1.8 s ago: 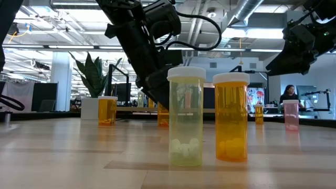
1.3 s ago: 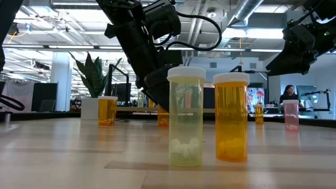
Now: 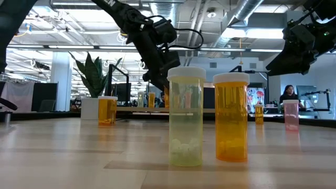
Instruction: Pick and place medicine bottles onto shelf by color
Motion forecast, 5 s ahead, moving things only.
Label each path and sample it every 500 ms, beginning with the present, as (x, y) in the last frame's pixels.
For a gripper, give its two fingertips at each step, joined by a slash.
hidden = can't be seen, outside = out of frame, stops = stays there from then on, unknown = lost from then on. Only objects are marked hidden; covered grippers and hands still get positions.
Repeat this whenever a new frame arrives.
robot's left gripper: (169, 94)/(175, 94) (169, 95)/(175, 95) (167, 97)/(174, 97) (167, 98)/(173, 98) (166, 98)/(172, 98) (168, 97)/(174, 97) (168, 99)/(174, 99) (169, 102)/(175, 102) (170, 101)/(177, 101) stops

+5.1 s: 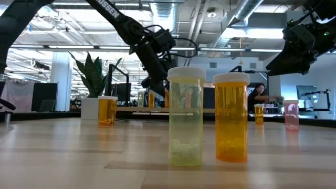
robot's left gripper: (169, 98)/(177, 98) (170, 75)/(178, 73) (178, 60)/(185, 58) (184, 42)/(191, 32) (177, 12)/outside (178, 34)/(184, 1) (188, 50)/(204, 14) (190, 76)/(206, 52) (189, 88)/(203, 63) (187, 97)/(200, 76) (191, 93)/(198, 81)

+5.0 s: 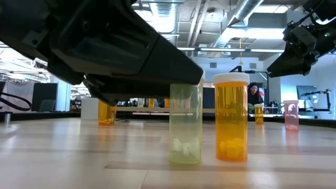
tall green pill bottle: (186, 115) (190, 107) (187, 77) (172, 70) (156, 81) (144, 86) (137, 89) (140, 93) (142, 97) stops
robot's left gripper: (191, 93)/(198, 81) (195, 84)/(201, 72) (193, 60)/(199, 51) (175, 60)/(181, 58) (156, 74)/(162, 74) (138, 82)/(144, 81) (135, 82)/(141, 81) (139, 88)/(146, 87) (140, 90)/(146, 90) (139, 93)/(147, 92) (145, 82)/(156, 82)

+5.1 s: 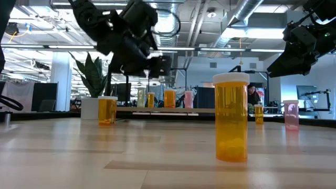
robot's left gripper: (147, 76)/(158, 77) (158, 57)/(164, 56) (144, 68)/(141, 68) (147, 79)/(144, 80) (143, 91)/(140, 93) (143, 94)/(139, 97) (143, 94)/(141, 96) (142, 95)/(141, 96) (137, 96)/(137, 96) (137, 95)/(138, 96) (138, 91)/(141, 91)

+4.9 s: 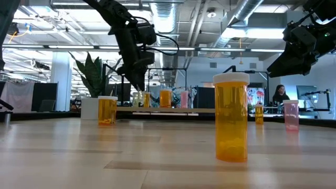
tall green pill bottle: (136, 98) (133, 98) (132, 98) (131, 98) stops
robot's left gripper: (139, 91)/(142, 91) (136, 91)/(137, 92) (130, 93)/(130, 93) (132, 93)/(131, 93) (132, 94)/(130, 95) (130, 98)/(129, 99) (128, 98)/(126, 99) (127, 98)/(125, 99) (129, 98)/(128, 99) (130, 98)/(129, 99) (132, 95)/(131, 96)

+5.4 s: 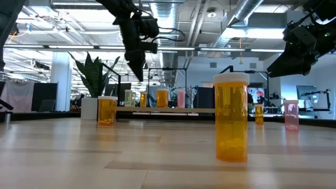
tall orange pill bottle: (232, 117) (232, 117) (232, 117) (232, 117) (232, 117) (232, 117) (232, 117) (235, 114) (225, 107) (196, 96) (167, 84)
robot's left gripper: (142, 81)/(141, 82) (158, 70)/(157, 69) (207, 21)/(205, 13) (239, 15)/outside (251, 27)/(274, 5) (243, 75)/(271, 73) (224, 107)/(241, 115) (230, 110)/(237, 113) (233, 96)/(242, 96) (203, 70)/(207, 70) (164, 75)/(166, 75)

